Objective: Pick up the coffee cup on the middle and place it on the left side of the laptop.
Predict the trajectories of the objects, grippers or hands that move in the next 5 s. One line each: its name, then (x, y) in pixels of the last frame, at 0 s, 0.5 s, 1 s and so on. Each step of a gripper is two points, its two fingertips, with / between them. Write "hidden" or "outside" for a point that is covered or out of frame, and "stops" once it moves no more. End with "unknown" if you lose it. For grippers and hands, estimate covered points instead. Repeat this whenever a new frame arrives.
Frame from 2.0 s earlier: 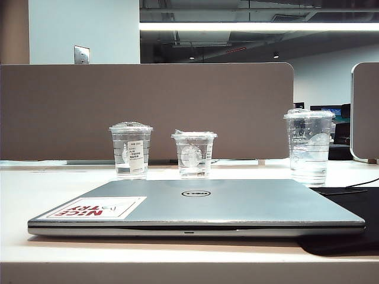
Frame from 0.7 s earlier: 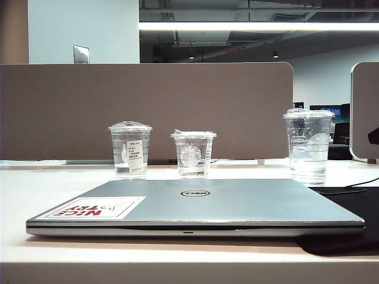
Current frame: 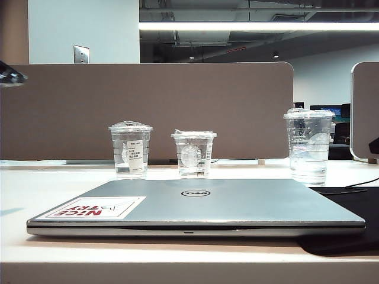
short clear plastic cup with flat lid: (194, 154) (194, 154) (194, 154) (194, 154) (194, 154) (194, 154) (194, 154) (195, 154) (198, 150) (190, 123) (159, 109)
robot's left gripper: (25, 75)/(26, 74) (130, 124)/(142, 119) (139, 152)/(166, 145) (167, 147)/(196, 147) (171, 162)/(201, 162) (183, 168)/(212, 163) (186, 168)/(215, 163) (190, 167)/(211, 163) (193, 162)/(214, 158) (190, 134)/(211, 131) (154, 111)/(175, 107)

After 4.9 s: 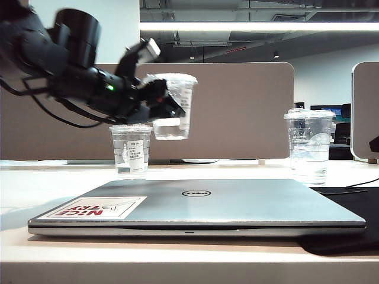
short clear plastic cup with flat lid: (171, 106) (107, 120) (47, 133) (43, 157) (44, 166) stops
robot's left gripper: (164, 116)/(185, 112) (100, 119)/(125, 117) (27, 144)/(60, 144) (32, 165)/(64, 162) (31, 175)/(65, 172) (20, 180)/(64, 176) outside/(40, 147) (17, 91)/(19, 91) outside/(1, 7) (2, 31)/(3, 30) outside

